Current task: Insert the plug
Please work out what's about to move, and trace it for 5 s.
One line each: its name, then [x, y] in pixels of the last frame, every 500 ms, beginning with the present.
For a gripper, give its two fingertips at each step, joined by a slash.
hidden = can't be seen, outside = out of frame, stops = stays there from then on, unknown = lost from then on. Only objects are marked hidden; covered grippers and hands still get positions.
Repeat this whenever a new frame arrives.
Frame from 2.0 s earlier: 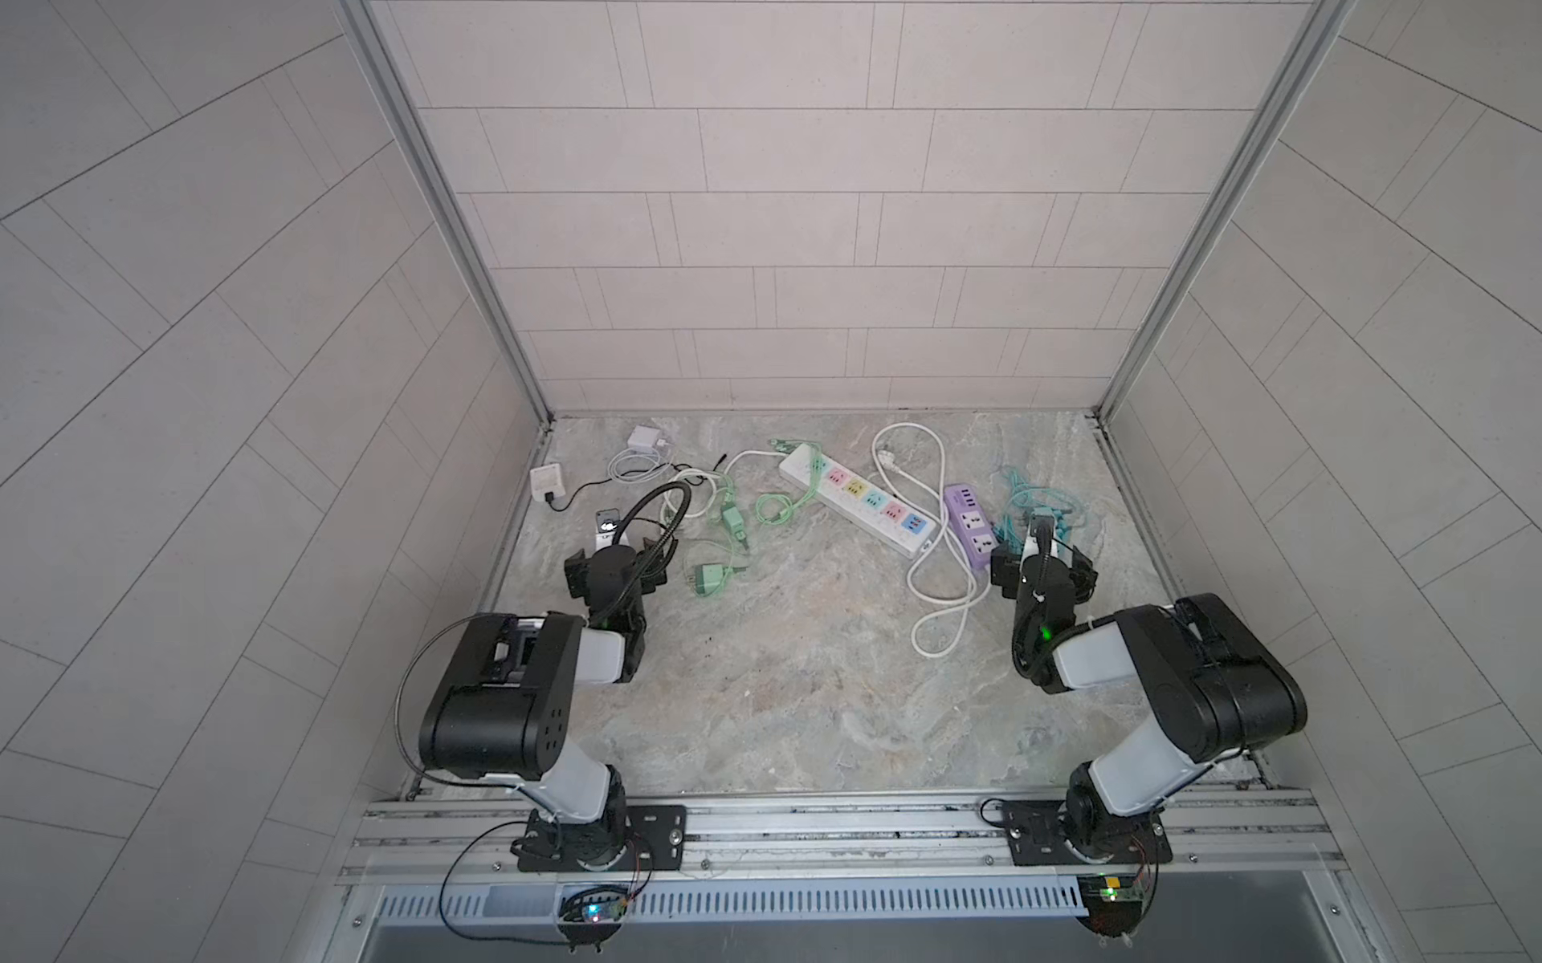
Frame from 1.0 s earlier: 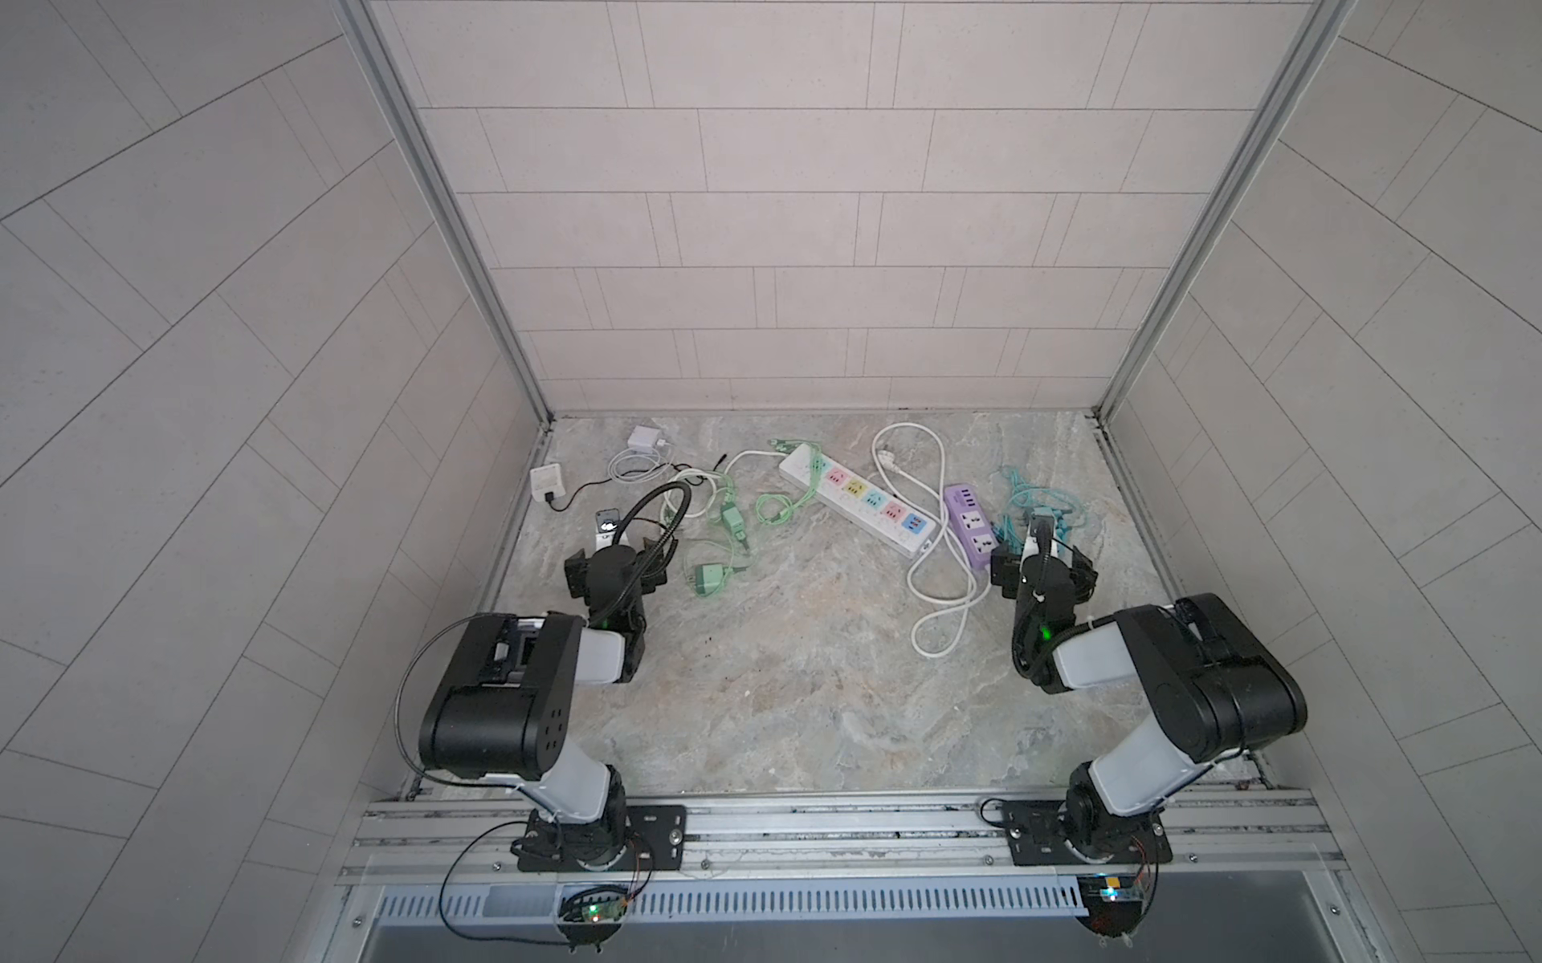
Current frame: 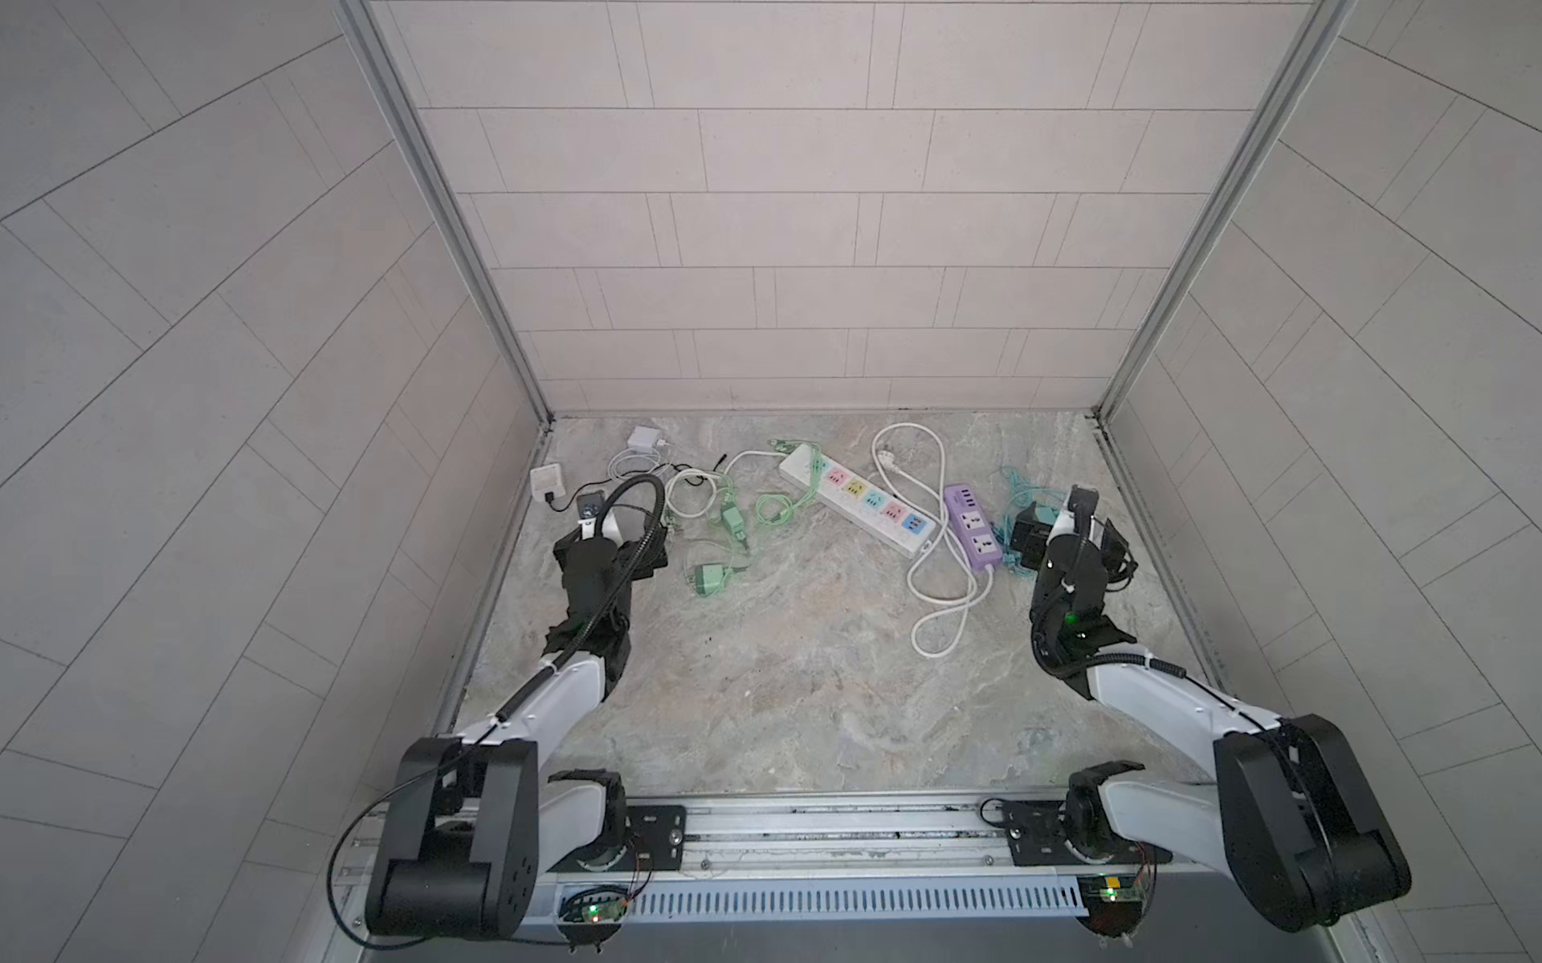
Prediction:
left gripper: [590, 522]/[634, 522] [594, 493]/[639, 497] [572, 481]/[615, 483] [549, 479]/[591, 478] [537, 476]/[580, 472] [532, 477]/[573, 472] [532, 483]/[567, 479] [532, 486]/[564, 479] [542, 489]/[573, 479] [614, 542]/[641, 525] [659, 615]/[689, 603]
right gripper: [1034, 520]/[1072, 525] [944, 544]/[960, 525] [885, 577]/[884, 547] [871, 592]/[865, 560] [874, 590]/[868, 557] [882, 594]/[875, 560] [889, 597]/[881, 563] [894, 604]/[886, 570] [898, 607]/[891, 573] [899, 563]/[896, 531] [871, 518]/[877, 489]

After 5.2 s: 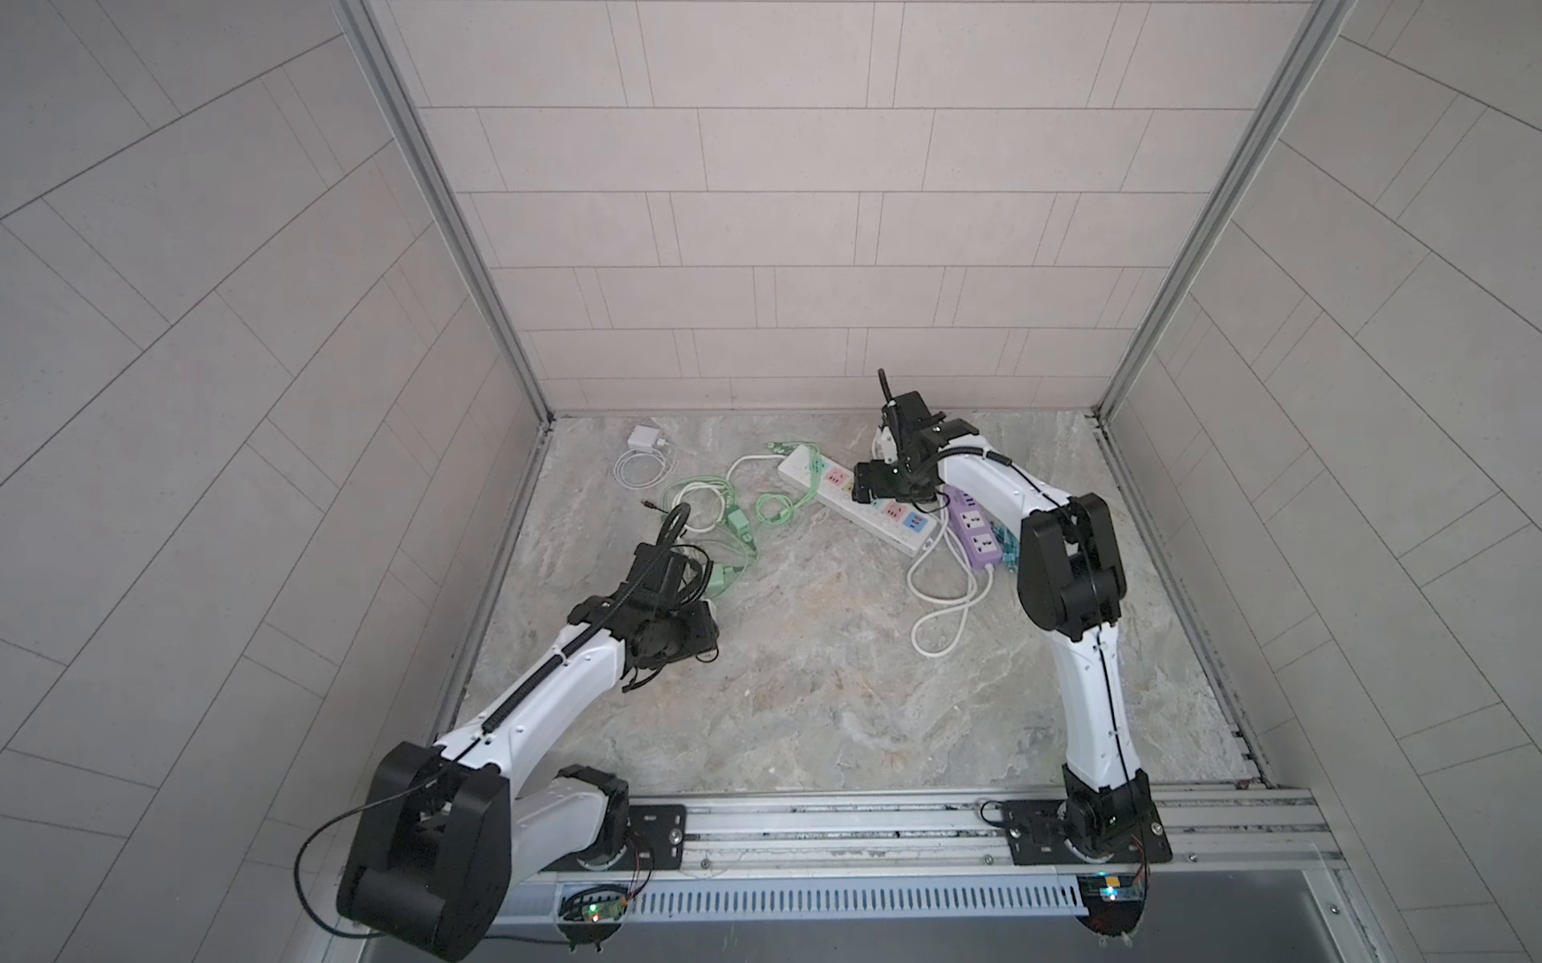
white power strip with coloured sockets: [860, 498] [860, 500] [866, 518] [875, 546] [885, 575] [889, 592] stops
left gripper: [675, 645]/[706, 638] [687, 668]/[718, 662] [692, 673]/[724, 669] [694, 668]/[727, 665] [696, 663]/[729, 661] [694, 662]/[728, 660] [689, 660]/[724, 656] [683, 661]/[720, 658] [688, 662]/[724, 658] stops
right gripper: [858, 501]/[867, 472] [846, 504]/[864, 475] [847, 526]/[872, 498] [857, 559]/[887, 534] [868, 593]/[903, 571] [866, 603]/[904, 582] [851, 570]/[886, 549] [833, 553]/[858, 528] [808, 538]/[829, 513] [813, 543]/[833, 517] [830, 582]/[839, 552]

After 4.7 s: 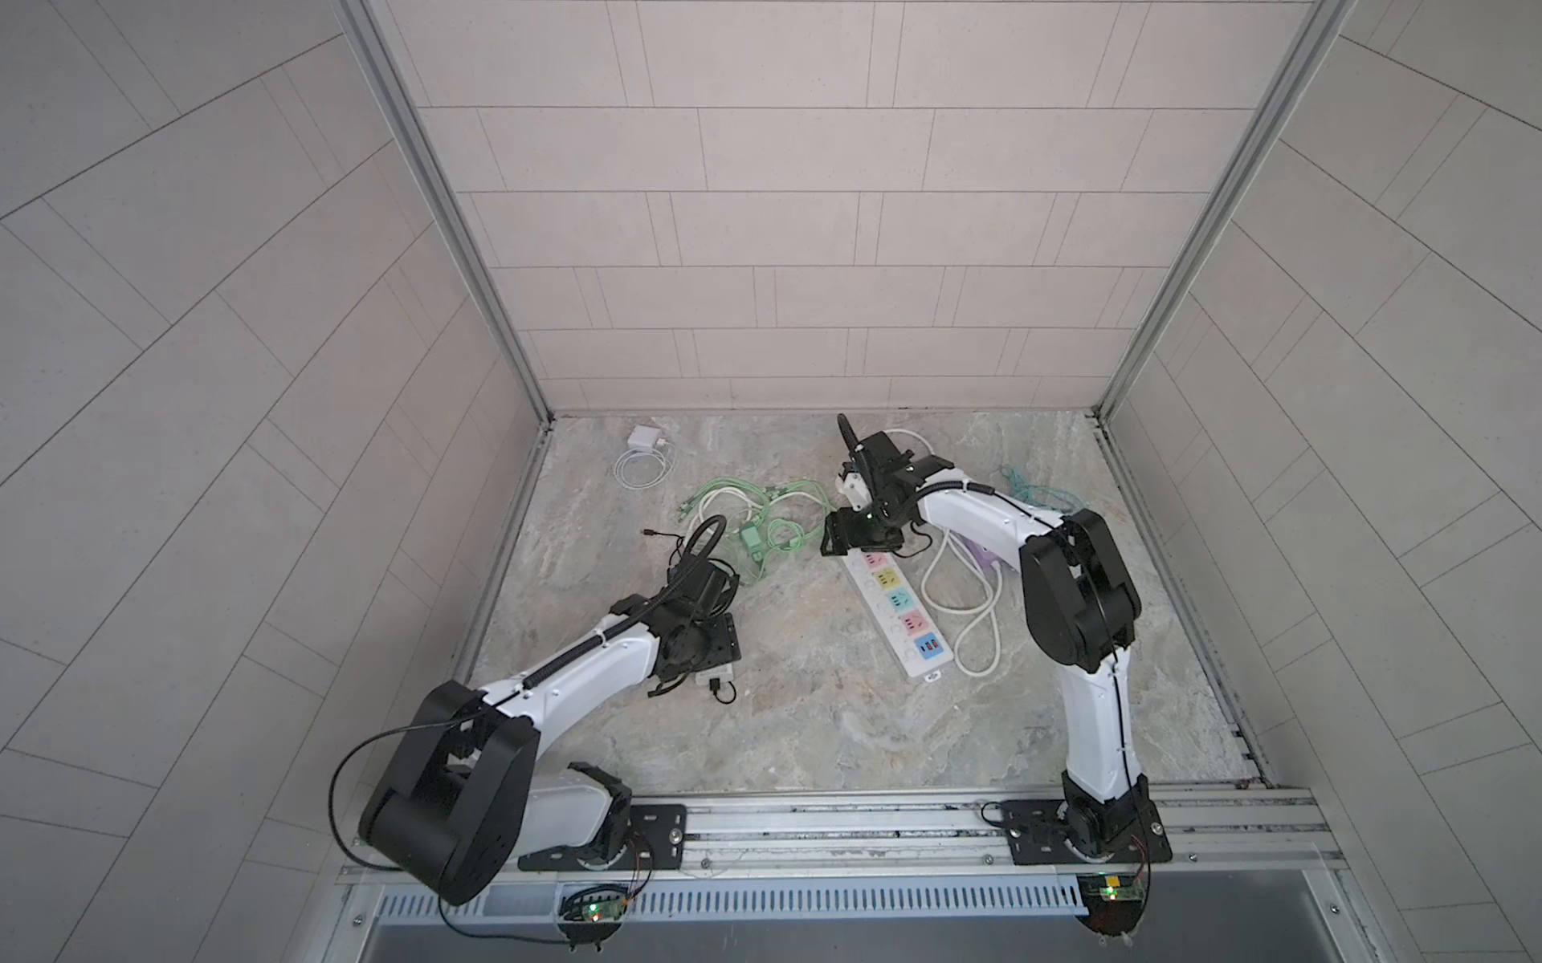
white plug adapter with black cable: [713, 660] [713, 660] [730, 640] [749, 628] [753, 623] [754, 621] [764, 615] [797, 599] [816, 599] [820, 607] [822, 612]
left gripper: [696, 657]/[735, 655] [696, 662]/[730, 657] [718, 650]/[742, 628] [735, 638]/[757, 612] [735, 635]/[758, 606] [735, 632]/[759, 603] [741, 628]/[762, 598] [753, 640]/[772, 596] [788, 650]/[778, 583] [823, 653]/[799, 585] [833, 644]/[818, 596]
right gripper: [824, 551]/[843, 525] [834, 602]/[836, 571] [822, 667]/[822, 638] [785, 662]/[773, 636] [767, 657]/[755, 632] [756, 651]/[743, 628] [763, 640]/[764, 616] [799, 620]/[811, 592] [823, 615]/[833, 585] [832, 622]/[836, 592] [838, 626]/[842, 595]

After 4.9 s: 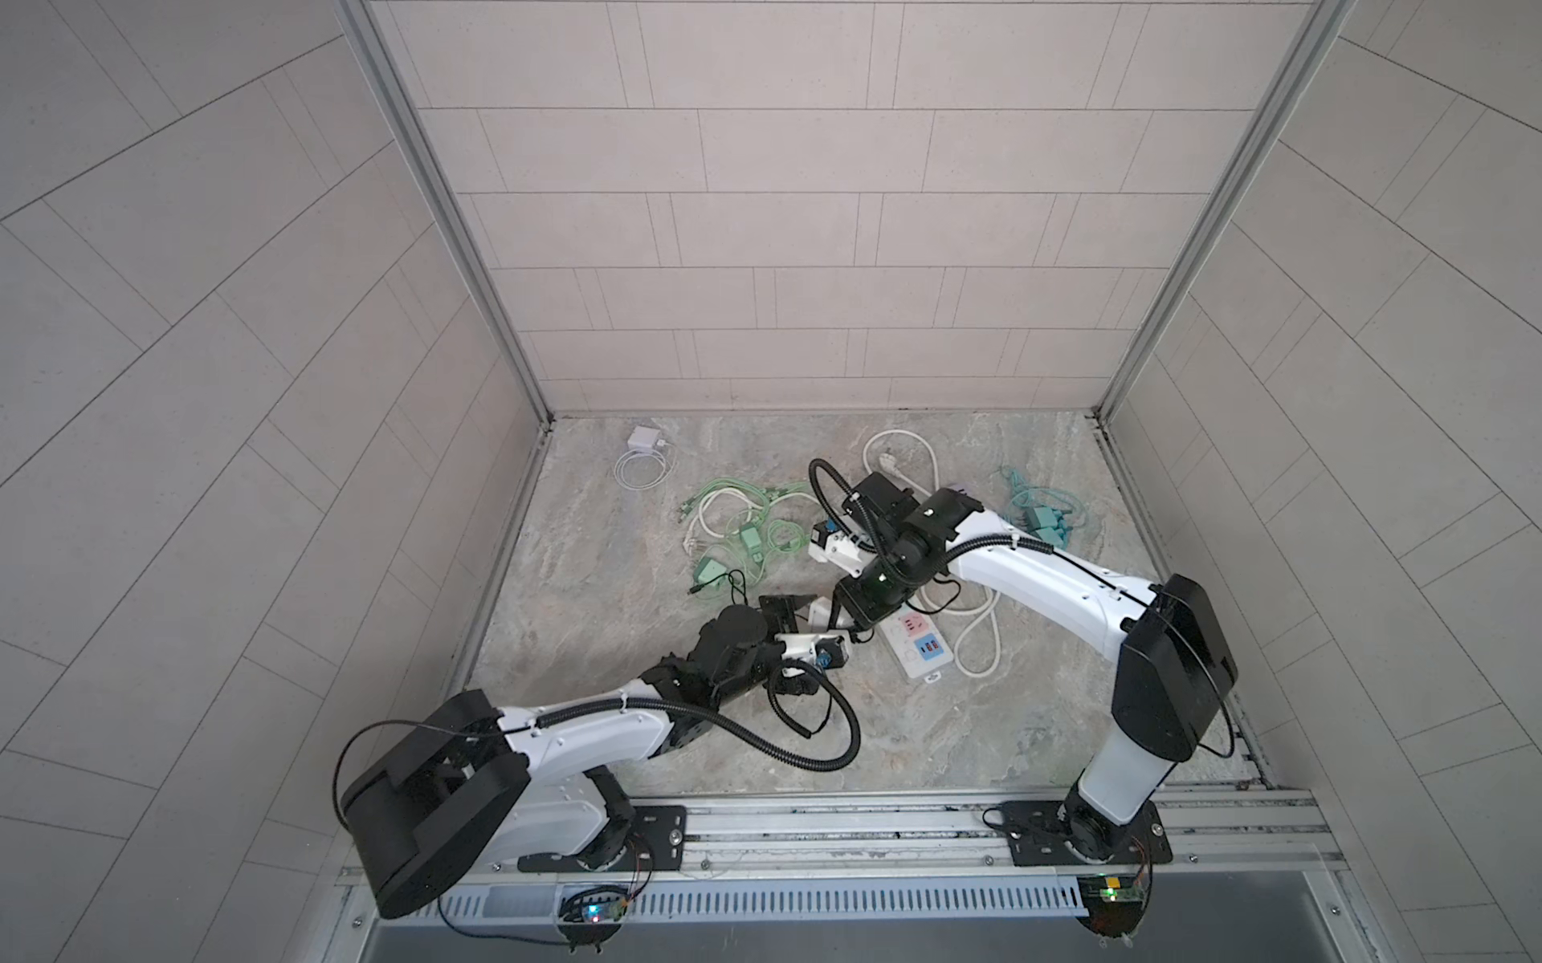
white plug adapter with black cable: [822, 612] [822, 614] [823, 612] [824, 609] [816, 615] [811, 616] [810, 616] [810, 616] [810, 615] [810, 611] [844, 569]
left gripper: [834, 648]/[817, 595] [831, 631]/[822, 599] [831, 628]/[814, 595] [831, 626]/[807, 590] [825, 628]/[799, 598] [821, 628]/[796, 599] [819, 628]/[795, 599] [819, 628]/[795, 599] [818, 628]/[794, 599] [815, 631]/[783, 597] [813, 625]/[756, 579]
right gripper: [836, 626]/[841, 595] [843, 626]/[846, 595] [854, 610]/[853, 586] [865, 595]/[860, 578] [851, 621]/[844, 602] [837, 628]/[826, 610] [827, 640]/[816, 622] [820, 643]/[816, 620] [814, 638]/[818, 610] [809, 630]/[821, 602] [840, 586]/[856, 560]

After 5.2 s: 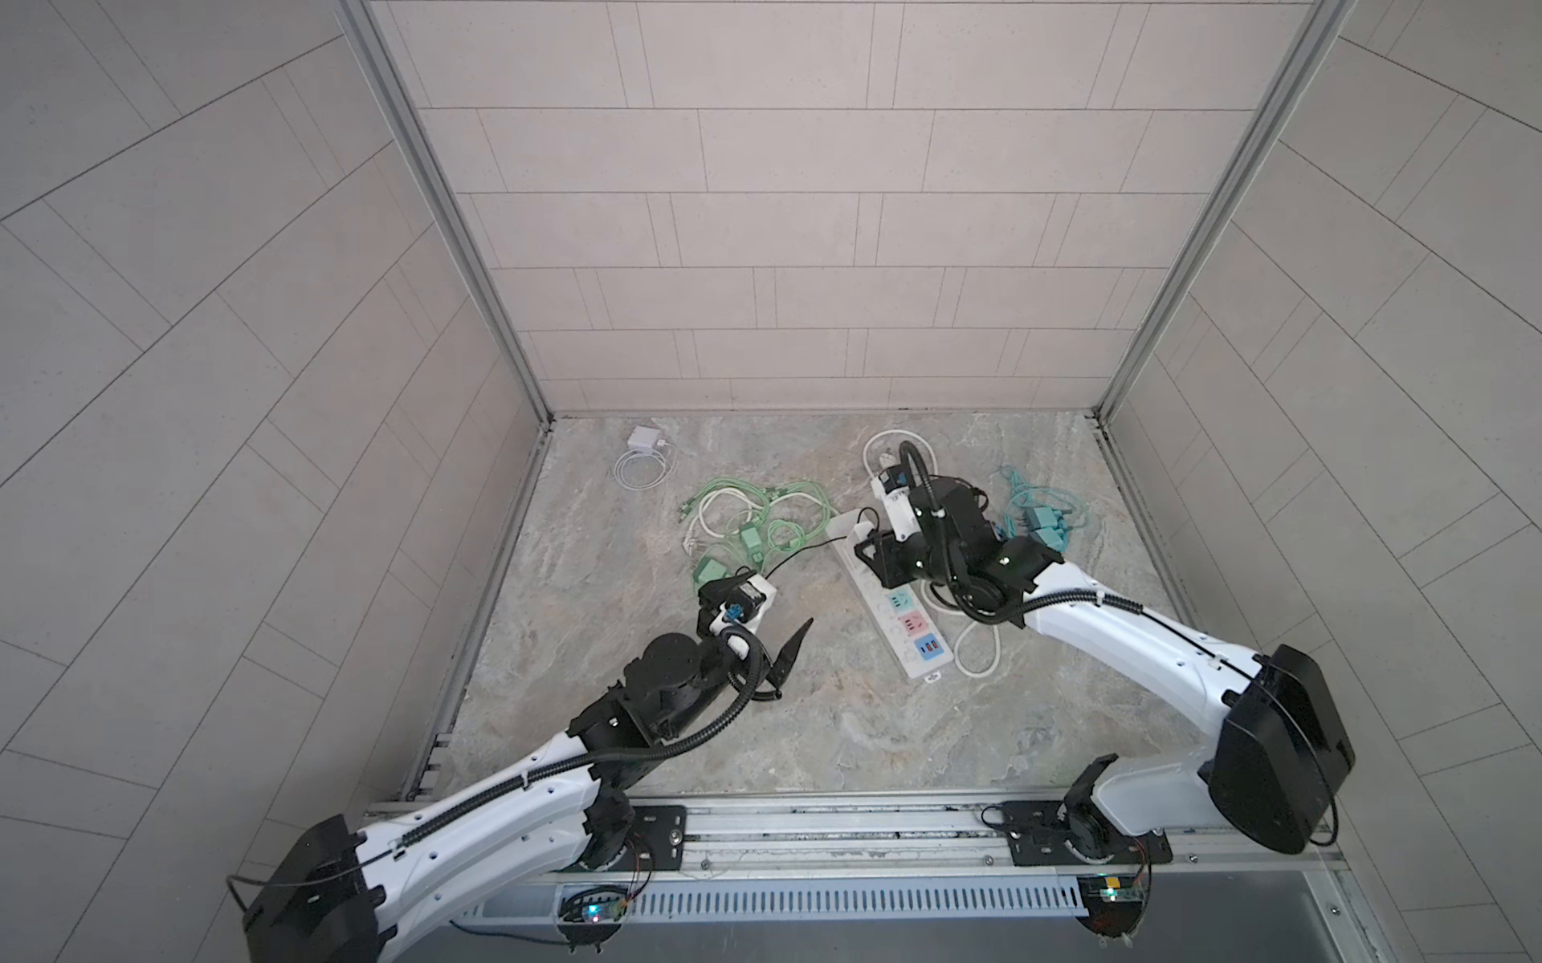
white plug adapter with black cable: [867, 542] [867, 499] [867, 511] [881, 528] [899, 566] [897, 608] [909, 630] [951, 616] [957, 614] [948, 601] [909, 570]
white power strip with coloured sockets: [889, 595] [889, 595] [889, 595] [889, 595] [889, 595] [891, 593] [899, 583] [918, 554] stops
left gripper: [812, 619]/[742, 568] [819, 610]/[769, 561] [835, 608]/[793, 551] [840, 587]/[804, 528] [855, 549]/[819, 498] [865, 510]/[830, 504] [871, 505]/[838, 517] [875, 501]/[846, 521] [876, 500]/[847, 515] [865, 497]/[841, 513] [847, 494]/[833, 513]
right gripper: [863, 559]/[879, 534] [863, 515]/[878, 491] [859, 526]/[876, 502] [872, 542]/[889, 518] [891, 580]/[908, 556] [891, 620]/[910, 598] [899, 632]/[923, 616] [941, 619]/[965, 607] [945, 618]/[970, 605] [940, 606]/[959, 590] [907, 567]/[924, 559]

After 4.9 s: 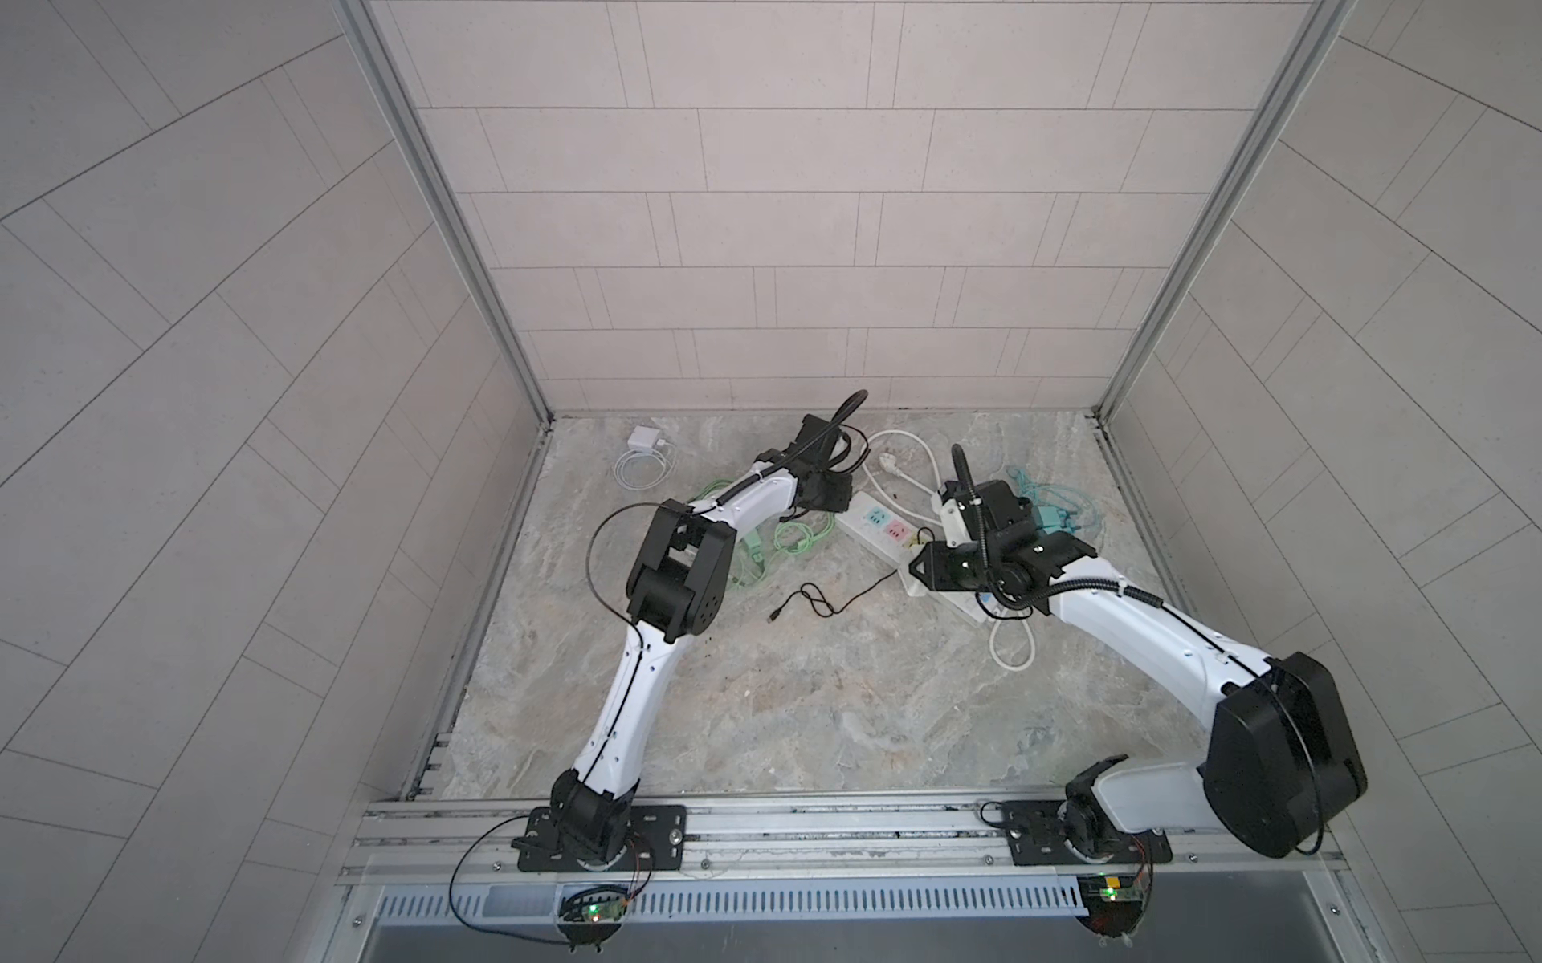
white plug adapter with black cable: [916, 578] [884, 539] [880, 535] [893, 506] [923, 510] [920, 400] hidden hidden hidden hidden hidden
left gripper: [848, 494]/[834, 513] [843, 496]/[831, 515] [839, 500]/[829, 520] [837, 502]/[828, 522] [831, 510]/[824, 530] [831, 510]/[824, 530] [829, 515]/[822, 537] [825, 543]/[816, 564] [821, 570]/[810, 592] [810, 592]/[798, 613] [798, 593]/[785, 616]
right gripper: [913, 575]/[930, 563] [882, 532]/[901, 544] [884, 525]/[897, 542] [896, 499]/[907, 519] [918, 503]/[928, 527] [918, 390]/[925, 419] [877, 453]/[889, 474] [874, 492]/[889, 512] [871, 531]/[889, 550] [865, 546]/[884, 567] [858, 543]/[877, 564]

